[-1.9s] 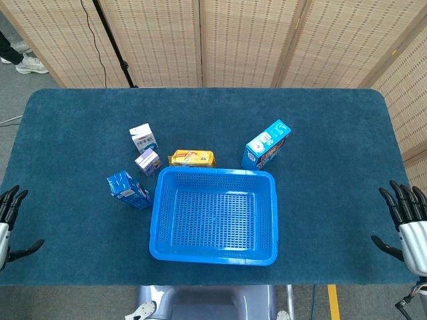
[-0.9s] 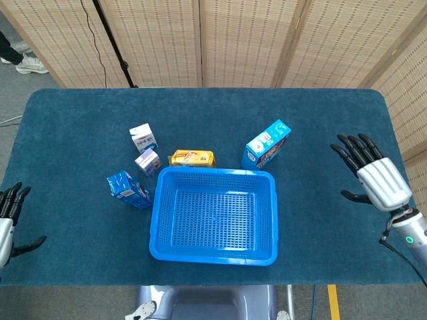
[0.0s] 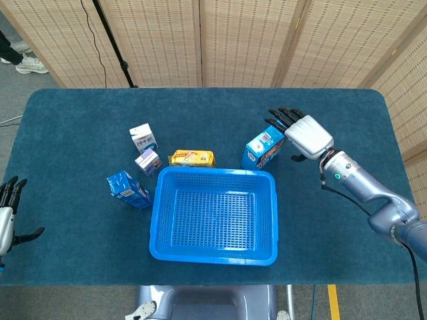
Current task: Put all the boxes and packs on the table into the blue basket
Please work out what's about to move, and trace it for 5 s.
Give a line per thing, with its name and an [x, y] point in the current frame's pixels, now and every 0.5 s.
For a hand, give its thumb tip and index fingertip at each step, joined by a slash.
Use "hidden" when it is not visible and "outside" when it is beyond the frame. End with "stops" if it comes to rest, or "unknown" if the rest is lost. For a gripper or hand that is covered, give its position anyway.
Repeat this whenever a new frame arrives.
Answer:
light blue cookie box: [266, 146] [260, 147] [250, 139] [243, 160] [239, 186] [245, 202] [243, 213] [233, 217] stops
left robot hand: [44, 228]/[27, 180] [42, 225]/[23, 177] [43, 225]/[25, 177] [45, 227]/[27, 179] [45, 227]/[27, 179] [45, 227]/[29, 179] [48, 228]/[31, 180] [50, 227]/[33, 177] [61, 216]/[47, 167] [105, 209]/[107, 156] [123, 207]/[132, 155]
right robot hand: [292, 157]/[266, 119] [268, 153]/[247, 130] [260, 146]/[242, 127] [266, 173]/[240, 153] [251, 202]/[230, 188] [245, 218]/[229, 209] [249, 219]/[230, 208] [262, 213]/[242, 194] [329, 182]/[312, 145] [345, 205]/[344, 161] [343, 209]/[348, 165]

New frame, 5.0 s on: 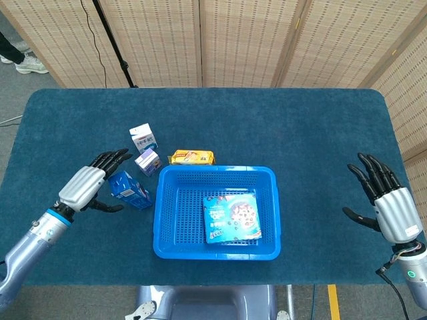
dark blue box: [129, 191] [130, 189] [132, 187] [153, 194] [205, 209] [235, 214] [240, 211] stops
left robot hand: [123, 207]/[132, 155] [129, 190]/[137, 162] [131, 181]/[139, 171] [152, 187]/[162, 176] [205, 193]/[215, 183] [229, 202]/[241, 170] [212, 186]/[223, 142] [151, 155]/[156, 109] [131, 145]/[130, 103] [141, 143]/[140, 105] [149, 147]/[149, 111]

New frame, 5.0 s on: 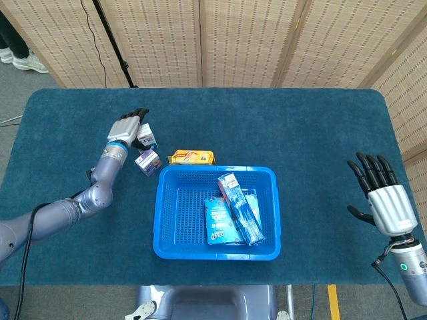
white milk carton: [143, 139] [143, 138] [147, 131] [175, 167] [191, 203] [202, 225] [191, 221] stops
left robot hand: [149, 147]/[149, 111] [147, 137]/[149, 125] [148, 130]/[152, 119] [177, 167]/[185, 156] [195, 205]/[206, 195] [200, 235]/[220, 216] [183, 212]/[207, 168] [138, 182]/[151, 133] [133, 178]/[145, 133] [143, 176]/[155, 137] [147, 165]/[155, 144]

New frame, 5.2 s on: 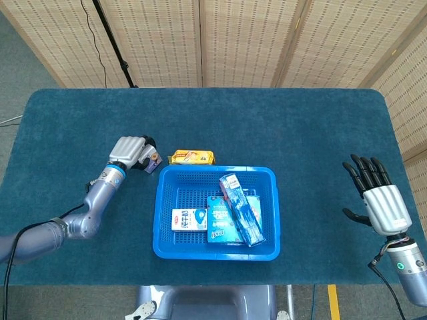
small purple carton: [149, 159] [153, 155] [176, 171] [195, 215] [197, 229] [192, 243] stops
left robot hand: [148, 161]/[155, 147] [152, 157]/[160, 143] [173, 175]/[185, 161] [196, 221]/[214, 207] [194, 231]/[222, 202] [175, 198]/[200, 153] [150, 174]/[167, 128] [144, 172]/[155, 127] [153, 175]/[165, 131] [166, 171]/[179, 139] [174, 156]/[184, 145]

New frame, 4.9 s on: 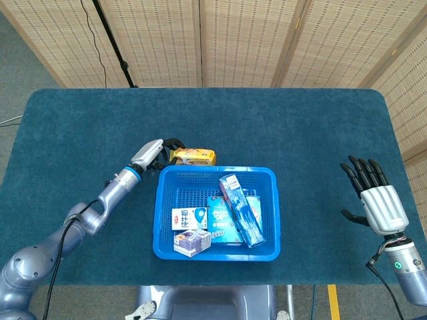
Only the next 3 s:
yellow snack pack: [193, 159] [187, 151] [177, 134] [181, 176] [193, 200] [195, 197] [195, 197]
left robot hand: [175, 159]/[185, 148] [170, 144]/[180, 135] [155, 125]/[168, 114] [163, 162]/[178, 153] [179, 191]/[195, 176] [165, 198]/[185, 151] [107, 189]/[109, 139]
right robot hand: [342, 211]/[341, 165] [342, 211]/[341, 165] [340, 211]/[340, 165] [340, 213]/[339, 166] [342, 211]/[342, 165] [343, 210]/[344, 163] [344, 208]/[349, 161]

